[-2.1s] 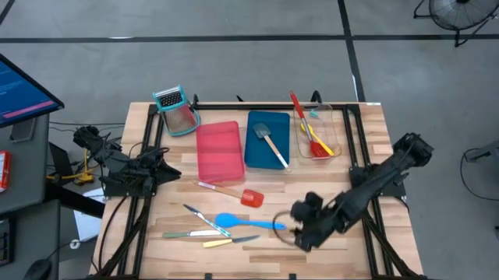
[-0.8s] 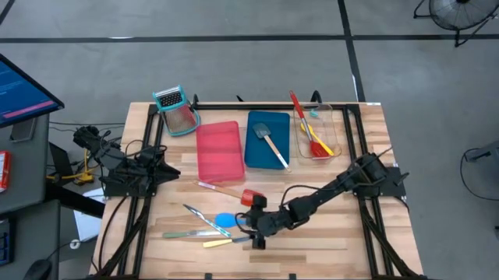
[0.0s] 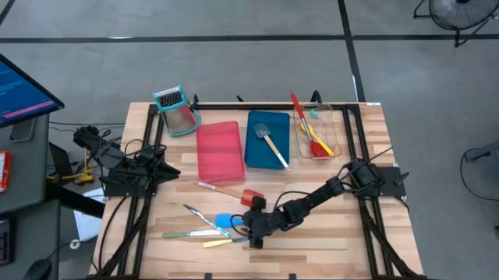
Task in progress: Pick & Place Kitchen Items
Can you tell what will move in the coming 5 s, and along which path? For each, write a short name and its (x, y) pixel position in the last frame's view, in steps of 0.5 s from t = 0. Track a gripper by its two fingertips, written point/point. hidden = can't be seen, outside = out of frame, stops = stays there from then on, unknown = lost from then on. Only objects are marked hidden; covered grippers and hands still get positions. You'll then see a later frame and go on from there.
blue plastic spoon: (246, 222) (248, 221) (249, 219) (249, 217) (247, 208) (249, 188) (264, 172) (272, 157) (275, 145) (278, 133) (278, 127)
robot's right gripper: (245, 227)/(246, 218) (246, 223)/(246, 220) (246, 221)/(246, 219) (247, 218)/(247, 215) (243, 209)/(243, 206) (246, 189)/(247, 186) (263, 170)/(263, 167) (284, 172)/(282, 168) (300, 170)/(297, 167) (285, 144)/(284, 141) (278, 123)/(279, 120)

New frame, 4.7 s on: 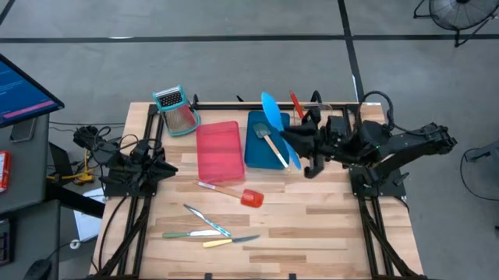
blue plastic spoon: (279, 128) (278, 127) (276, 126) (296, 126) (331, 127) (359, 164) (301, 147) (308, 112) (326, 87) (336, 75) (324, 99)
robot's left gripper: (178, 171)/(176, 174) (177, 169)/(176, 172) (177, 168)/(176, 171) (178, 166)/(176, 168) (178, 165)/(176, 168) (177, 165)/(175, 168) (176, 168)/(174, 170) (173, 165)/(171, 167) (171, 160)/(169, 162) (172, 155)/(169, 157) (171, 155)/(169, 157)
robot's right gripper: (280, 132)/(280, 128) (277, 124)/(279, 121) (275, 127)/(277, 123) (276, 126)/(278, 122) (325, 133)/(324, 128) (359, 176)/(354, 171) (296, 163)/(294, 159) (302, 107)/(304, 105) (326, 83)/(329, 82) (337, 69)/(340, 68) (323, 98)/(326, 97)

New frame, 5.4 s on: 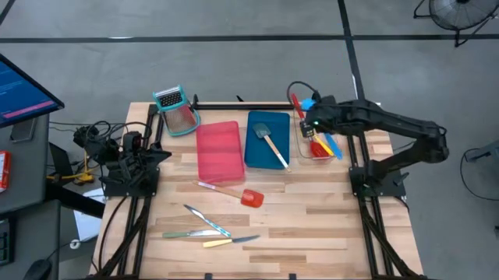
robot's right gripper: (317, 119)/(320, 119) (323, 130)/(325, 129) (322, 132)/(324, 131) (317, 131)/(319, 130) (317, 133)/(319, 132) (316, 131)/(318, 130) (315, 132)/(320, 130) (314, 130)/(323, 126) (317, 127)/(325, 124) (309, 127)/(316, 124) (291, 161)/(295, 155)

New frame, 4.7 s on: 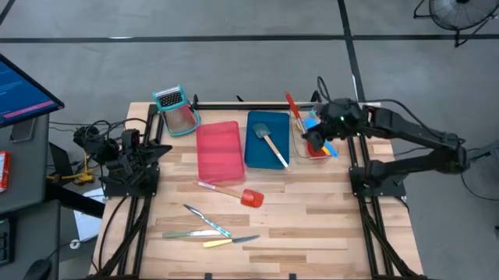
robot's left gripper: (172, 148)/(168, 150) (179, 158)/(175, 162) (180, 181)/(175, 185) (182, 203)/(177, 207) (175, 208)/(168, 212) (171, 206)/(163, 210) stops
robot's right gripper: (301, 136)/(306, 131) (287, 182)/(290, 175) (273, 230)/(278, 219) (245, 205)/(249, 193) (232, 199)/(235, 187) (233, 198)/(236, 188) (239, 197)/(241, 192) (242, 196)/(242, 196) (223, 201)/(224, 192) (214, 202)/(215, 193) (213, 203)/(214, 194)

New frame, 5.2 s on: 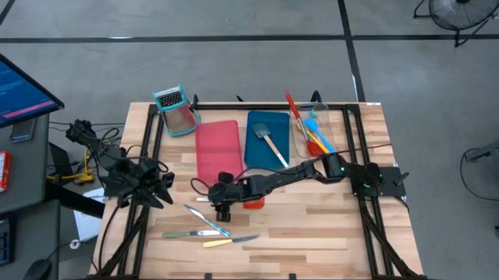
robot's left gripper: (171, 204)/(164, 208) (171, 204)/(163, 208) (172, 204)/(164, 208) (174, 200)/(167, 205) (192, 205)/(191, 210) (192, 213)/(193, 219) (194, 210)/(195, 216) (197, 206)/(197, 213) (199, 199)/(199, 206) (206, 195)/(206, 204) (209, 195)/(209, 203)
robot's right gripper: (214, 206)/(214, 197) (208, 209)/(208, 197) (252, 216)/(252, 205) (264, 213)/(260, 198) (266, 212)/(269, 195) (264, 222)/(267, 203) (262, 231)/(260, 209) stops

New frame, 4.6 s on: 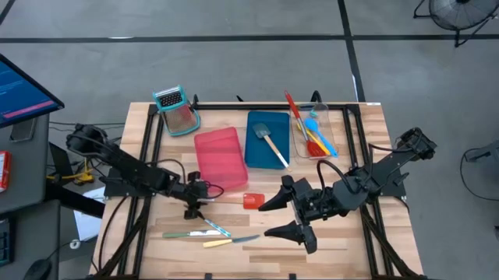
robot's left gripper: (207, 194)/(207, 203) (209, 195)/(209, 202) (209, 197)/(209, 199) (210, 198)/(210, 199) (208, 206)/(208, 207) (204, 202)/(204, 204) stops
robot's right gripper: (265, 234)/(259, 211) (265, 233)/(259, 210) (265, 233)/(259, 211) (265, 233)/(262, 212) (271, 227)/(272, 207) (276, 222)/(272, 200) (271, 215)/(267, 194) (270, 212)/(267, 191) (266, 209)/(264, 188) (259, 203)/(258, 183) (253, 199)/(253, 194)

